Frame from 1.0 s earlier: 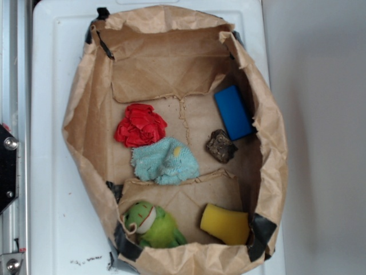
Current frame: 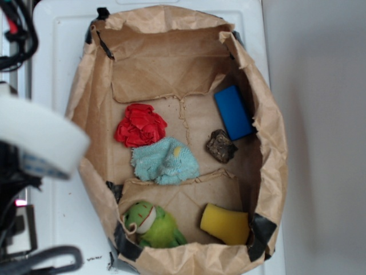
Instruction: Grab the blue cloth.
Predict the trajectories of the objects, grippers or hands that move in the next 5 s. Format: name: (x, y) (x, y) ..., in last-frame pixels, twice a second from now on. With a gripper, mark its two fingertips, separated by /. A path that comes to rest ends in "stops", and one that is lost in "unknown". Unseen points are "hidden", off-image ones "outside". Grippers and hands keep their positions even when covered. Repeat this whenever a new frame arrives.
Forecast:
crumpled red paper: (141, 126) hidden hidden (141, 126) (141, 126) (141, 126) hidden hidden (133, 121) stops
robot's right gripper: (54, 120)/(64, 208) (116, 101)/(127, 179) (154, 100)/(168, 169) (183, 97)/(200, 155) (175, 99)/(189, 155) (175, 100)/(189, 155) (180, 126)/(194, 178) (179, 150)/(194, 201) (181, 161)/(193, 211) (194, 162)/(205, 208) (196, 163)/(204, 193)

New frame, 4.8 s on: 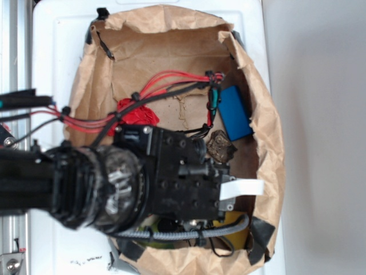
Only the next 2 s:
robot's right gripper: (195, 165)/(204, 200) (207, 157)/(213, 180) (215, 141)/(222, 162) (208, 117)/(212, 140) (211, 89)/(214, 115)

